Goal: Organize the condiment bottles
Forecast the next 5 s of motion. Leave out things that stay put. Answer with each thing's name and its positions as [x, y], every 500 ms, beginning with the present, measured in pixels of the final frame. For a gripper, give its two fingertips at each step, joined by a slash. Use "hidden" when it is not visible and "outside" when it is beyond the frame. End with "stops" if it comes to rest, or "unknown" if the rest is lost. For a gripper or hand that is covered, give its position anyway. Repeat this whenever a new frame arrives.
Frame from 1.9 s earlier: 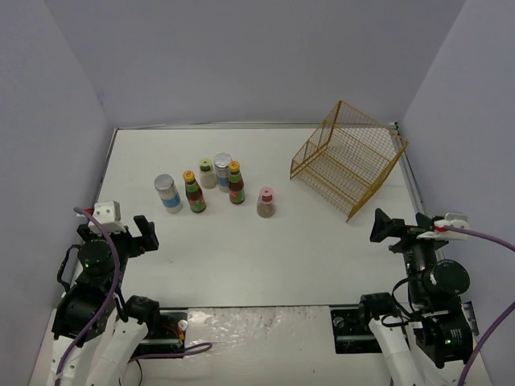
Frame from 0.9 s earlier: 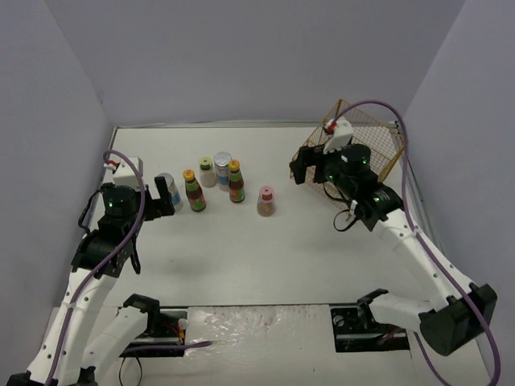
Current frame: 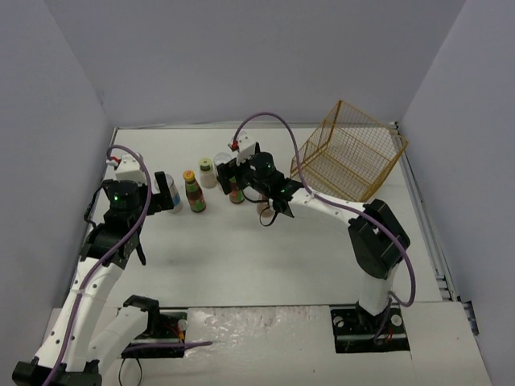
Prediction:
yellow-capped sauce bottle: [236, 184] [236, 184] [239, 177] [262, 140] [334, 111] [351, 114] [363, 119] [354, 137] [350, 144] stops
robot's right gripper: [218, 177]/[239, 163] [220, 176]/[235, 167] [227, 174]/[234, 170] [240, 138]/[249, 134] [334, 84]/[345, 84] [362, 82]/[372, 82] [365, 94]/[375, 95] [354, 118]/[362, 119] [350, 125]/[359, 126] [341, 121]/[365, 123] [289, 129]/[317, 121]

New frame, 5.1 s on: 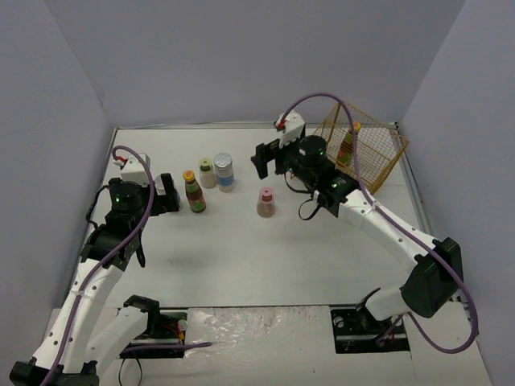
yellow-capped sauce bottle: [195, 193] [195, 193] [195, 193] [195, 193] [207, 189] [240, 178] hidden hidden hidden [369, 148] [364, 151]
robot's left gripper: [144, 193]/[175, 190] [138, 196]/[170, 194] [131, 199]/[163, 196] [131, 199]/[164, 196] [136, 199]/[168, 196] [145, 199]/[176, 198] stops
robot's right gripper: [253, 157]/[278, 143] [189, 208]/[208, 187] [178, 194]/[199, 176] [179, 189]/[193, 178] [194, 190]/[202, 184] [227, 174]/[236, 167] [358, 104]/[371, 105] [392, 95]/[405, 98] [381, 113]/[393, 116] [373, 134]/[383, 136] [369, 134]/[382, 138]

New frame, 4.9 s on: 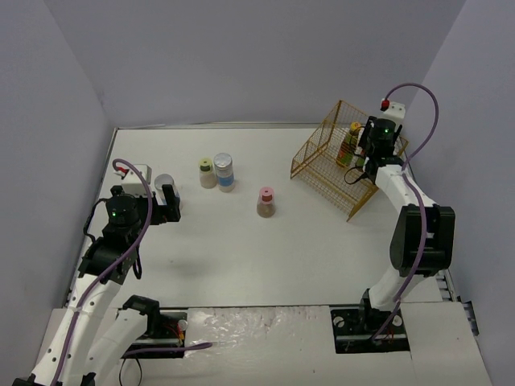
pink-capped spice jar: [266, 203] [266, 203] [266, 203] [266, 203] [266, 203] hidden hidden hidden hidden [323, 176] [323, 176]
robot's left gripper: [148, 199]/[178, 199] [148, 199]/[178, 199] [148, 199]/[179, 199] [149, 199]/[179, 199] [149, 199]/[180, 199] [150, 199]/[180, 199] [150, 200]/[180, 199] [150, 200]/[180, 199] [158, 201]/[187, 202] [174, 198]/[202, 197] [185, 159]/[211, 157]
robot's right gripper: [370, 135]/[380, 138] [368, 126]/[388, 132] [315, 138]/[344, 136] [253, 200]/[277, 190] [256, 198]/[271, 192] [271, 180]/[283, 177] [317, 153]/[330, 155] [320, 161]/[332, 163] [312, 165]/[331, 168] [322, 153]/[349, 159] [328, 183]/[354, 187]

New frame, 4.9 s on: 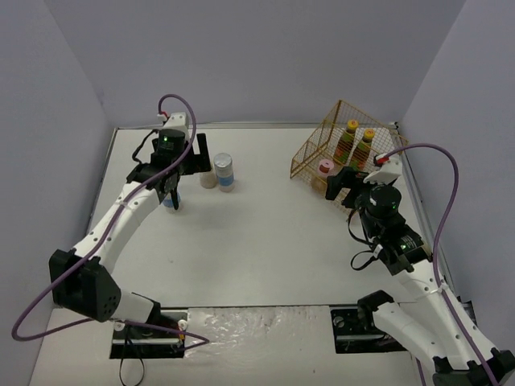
green-capped spice jar: [208, 174] [208, 174] [208, 174] [206, 173] [199, 170] [243, 220] [257, 229] [255, 228] [254, 228] [254, 228] hidden
robot's left gripper: [183, 162]/[209, 160] [187, 161]/[210, 158] [196, 164]/[215, 162] [202, 167]/[211, 166] [194, 165]/[205, 164] [236, 207]/[246, 211] [254, 219]/[264, 223] [243, 213]/[268, 223] [188, 213]/[217, 216] [161, 217]/[192, 218] [153, 217]/[183, 217]
robot's right gripper: [329, 178]/[356, 182] [327, 187]/[353, 190] [325, 192]/[351, 195] [324, 194]/[351, 197] [325, 196]/[352, 198] [324, 199]/[352, 201] [316, 206]/[343, 206] [290, 220]/[317, 214] [259, 219]/[286, 211] [241, 221]/[266, 215] [252, 218]/[264, 217]

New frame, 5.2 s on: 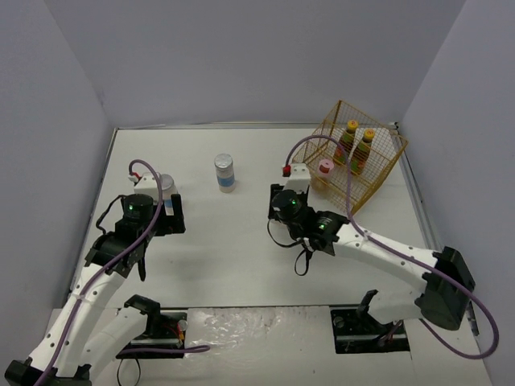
silver-lidded jar with blue label: [224, 173] [224, 173] [224, 173] [224, 173] [224, 173] [224, 173] [224, 173] [224, 173] [224, 173] [233, 164] [251, 143]
robot's right gripper: [275, 201]/[287, 201] [344, 174]/[357, 178] [349, 169]/[360, 173] [348, 174]/[360, 179] [344, 183]/[355, 187] [331, 179]/[357, 185] [287, 161]/[315, 157] [230, 174]/[252, 160] [211, 174]/[231, 160] [216, 172]/[227, 164] [254, 127]/[270, 121]

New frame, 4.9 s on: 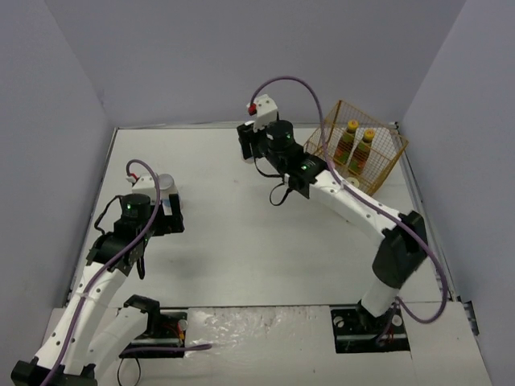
silver-lidded jar with blue label: [251, 143] hidden hidden hidden hidden [332, 154] stops
silver-lidded jar with blue label: [168, 194] [168, 194] [168, 194] [168, 194] [168, 194] [168, 194] [168, 194] [170, 192] [190, 193] [234, 204] [263, 217]
robot's left gripper: [152, 219]/[182, 217] [152, 219]/[181, 217] [152, 219]/[182, 217] [152, 219]/[182, 216] [152, 219]/[182, 216] [155, 218]/[184, 214] [152, 199]/[180, 191] [156, 189]/[179, 182] [181, 185]/[196, 182] [251, 201]/[265, 205] [255, 205]/[281, 214]
robot's right gripper: [241, 138]/[257, 131] [327, 117]/[344, 119] [337, 127]/[353, 129] [327, 141]/[342, 143] [322, 141]/[342, 146] [322, 137]/[349, 144] [328, 161]/[356, 166] [326, 176]/[353, 180] [326, 184]/[352, 188] [326, 186]/[353, 189] [326, 192]/[353, 195]

